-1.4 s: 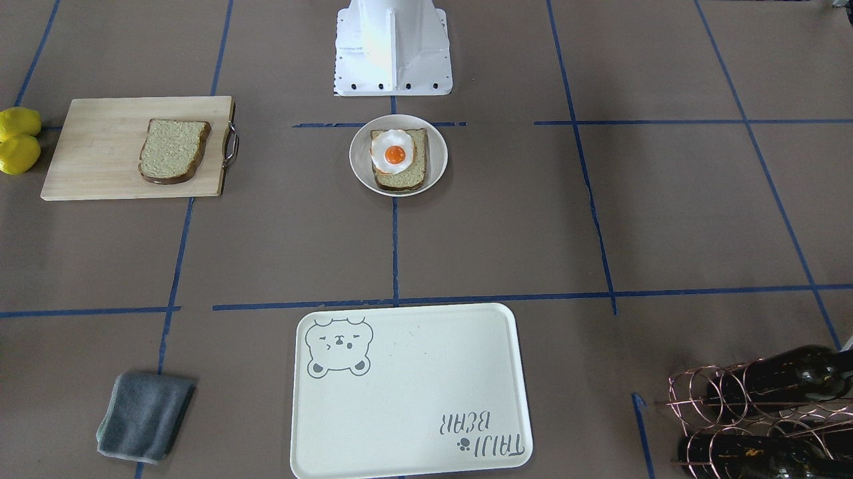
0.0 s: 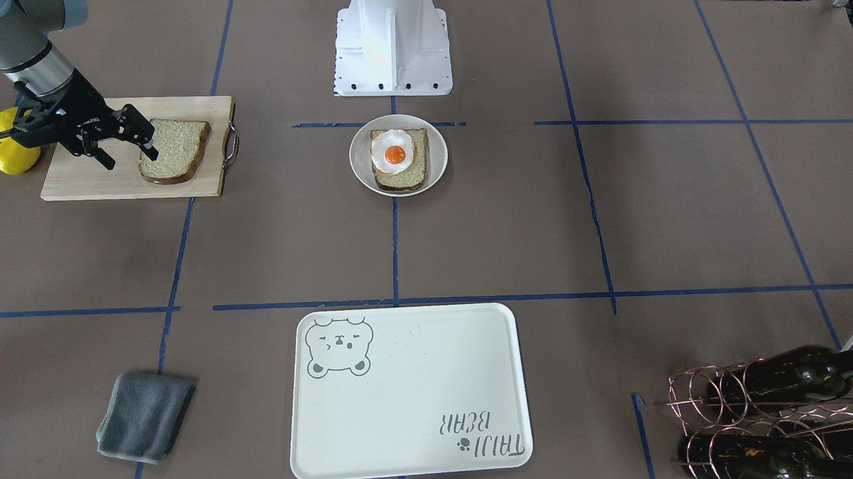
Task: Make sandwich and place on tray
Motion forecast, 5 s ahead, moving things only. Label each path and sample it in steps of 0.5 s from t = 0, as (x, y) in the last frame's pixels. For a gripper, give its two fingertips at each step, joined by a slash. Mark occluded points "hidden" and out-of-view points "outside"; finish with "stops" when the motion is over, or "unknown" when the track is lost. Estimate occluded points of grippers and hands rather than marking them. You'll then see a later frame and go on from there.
plain bread slice: (175, 150) (175, 150) (175, 150) (174, 150) (174, 150) (175, 150) (200, 147) (244, 148) (328, 152) (388, 143) (392, 146)
robot's right gripper: (156, 158)/(115, 167) (163, 157)/(135, 162) (153, 156)/(128, 159) (156, 154)/(134, 157) (155, 155)/(139, 157) (153, 155)/(148, 156) (165, 151)/(161, 152) (220, 152)/(217, 153) (310, 160)/(306, 161) (375, 146)/(372, 147) (377, 152)/(373, 153)

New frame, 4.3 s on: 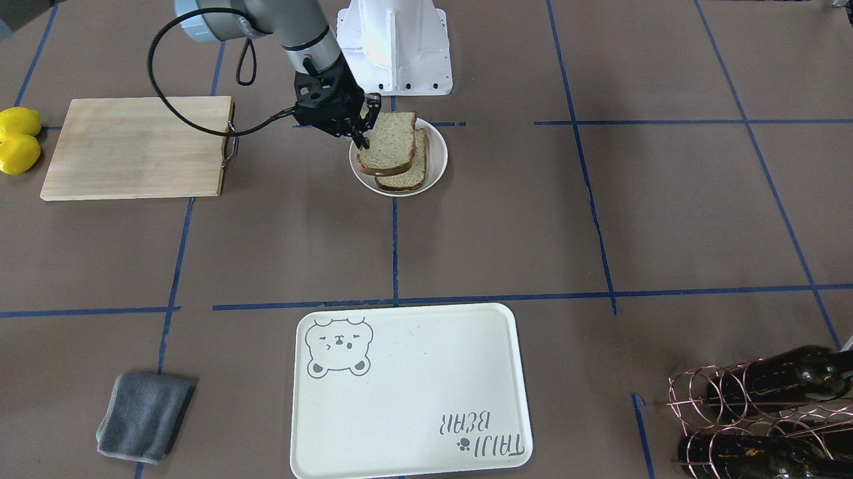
robot's left gripper: outside outside outside outside outside outside outside/(812, 175) (680, 191)/(635, 171) (563, 171)/(522, 159) (494, 167)/(455, 161) (468, 170)/(439, 166)
robot's right gripper: (364, 148)/(361, 149) (377, 151)/(374, 151) (379, 152)/(373, 153) (394, 142)/(352, 150) (337, 155)/(287, 169) (147, 192)/(86, 216) outside outside stops

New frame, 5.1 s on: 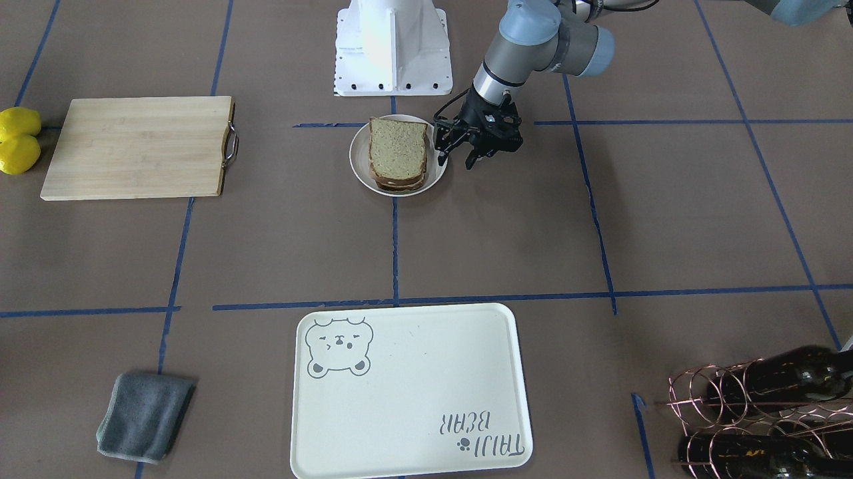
plain bread slice: (399, 150) (399, 150) (397, 150) (395, 148) (393, 147) (398, 168) (403, 225) (404, 307) (406, 354) (407, 377) (407, 385)
round white plate: (399, 156) (399, 156) (398, 155) (396, 153) (395, 151) (401, 172) (408, 229) (411, 308) (412, 353) (413, 376) (412, 383)
bread slice with egg: (399, 158) (399, 158) (398, 158) (396, 156) (395, 155) (401, 176) (407, 233) (409, 312) (410, 357) (411, 379) (411, 386)
robot's left gripper: (466, 169)/(438, 165) (456, 161)/(434, 157) (449, 160)/(437, 158) (446, 160)/(440, 159) (441, 155)/(439, 155) (451, 167)/(450, 167) (470, 225)/(468, 225) (473, 302)/(471, 302) (469, 354)/(467, 354) (478, 375)/(476, 375) (473, 380)/(471, 380)

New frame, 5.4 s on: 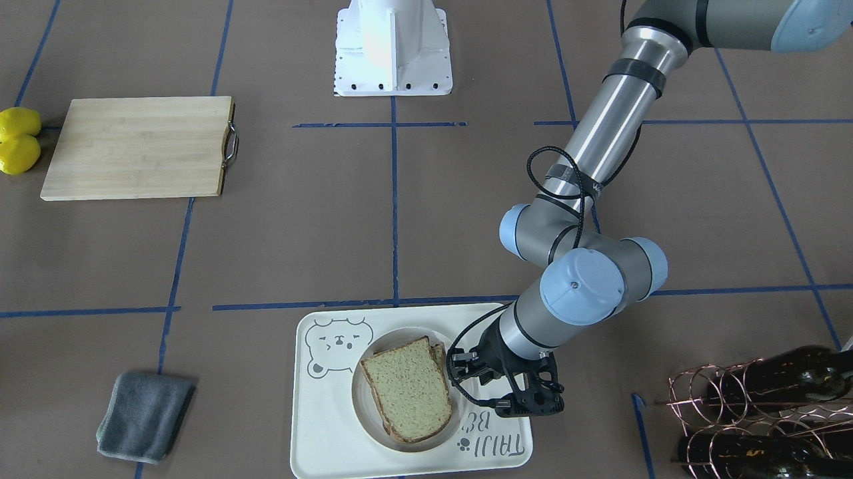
robot's left gripper: (477, 382)/(455, 382) (493, 371)/(440, 366) (561, 320)/(507, 307) (695, 266)/(635, 248) outside/(812, 199) outside outside stops

